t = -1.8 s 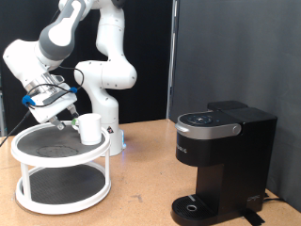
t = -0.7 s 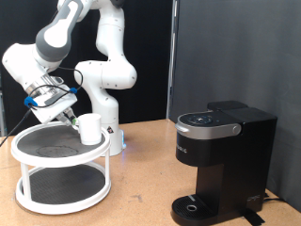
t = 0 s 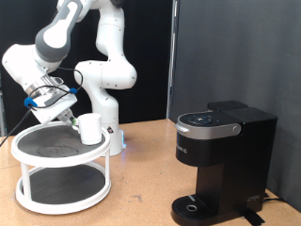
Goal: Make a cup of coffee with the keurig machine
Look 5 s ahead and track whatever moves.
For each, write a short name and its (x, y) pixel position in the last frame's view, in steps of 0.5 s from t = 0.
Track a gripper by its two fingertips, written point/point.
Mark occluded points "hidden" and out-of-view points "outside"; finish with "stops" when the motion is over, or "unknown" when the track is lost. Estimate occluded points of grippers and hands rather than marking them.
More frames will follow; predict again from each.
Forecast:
white mug with green-taped handle: (89, 129) (86, 128) (85, 127) (85, 122) (87, 121) (97, 122) (111, 126) (127, 137) (137, 144) (146, 155) (151, 170)
gripper: (72, 123)/(72, 123) (71, 128)/(71, 128) (71, 128)/(71, 128) (70, 123)/(70, 123) (70, 121)/(70, 121) (79, 118)/(79, 118) (92, 120)/(92, 120) (109, 130)/(109, 131) (115, 134)/(115, 134) (130, 143)/(130, 143) (133, 158)/(133, 158)

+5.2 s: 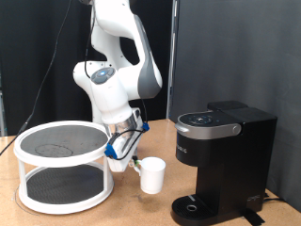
white mug with green-taped handle: (151, 175) (162, 180) (174, 185) (180, 188) (181, 190) (179, 193) (179, 193) (179, 193) (181, 194) (184, 194) (186, 195)
gripper: (134, 163)/(134, 163) (144, 169)/(144, 169) (156, 174)/(156, 174) (161, 177)/(161, 177) (164, 179)/(164, 179) (164, 177)/(161, 187) (155, 171)/(153, 188) (150, 168)/(147, 185) (156, 164)/(154, 182) (164, 162)/(164, 179) (167, 163)/(167, 180)

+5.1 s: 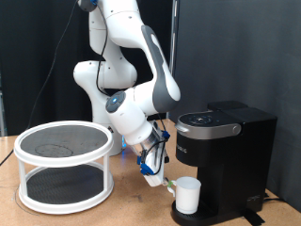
gripper: (167, 163)/(166, 180) (164, 160)/(165, 177) (165, 144)/(168, 158) (166, 128)/(169, 141) (173, 112)/(180, 122) (179, 89)/(186, 97) (181, 77)/(188, 84) (182, 77)/(192, 79) (180, 74)/(192, 75) (179, 72)/(196, 74) (191, 76)/(211, 78)

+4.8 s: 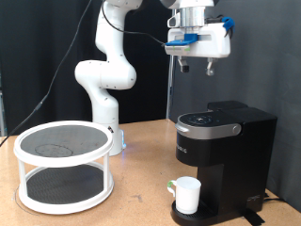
gripper: (188, 72)/(206, 74) (194, 81)/(214, 83) (194, 93)/(215, 96) (202, 106)/(209, 106) (204, 112)/(205, 112) (202, 115)/(202, 115) (200, 118)/(200, 118) (199, 119)/(199, 119) (200, 120)/(200, 120) (200, 120)/(200, 120) (202, 117)/(202, 117)

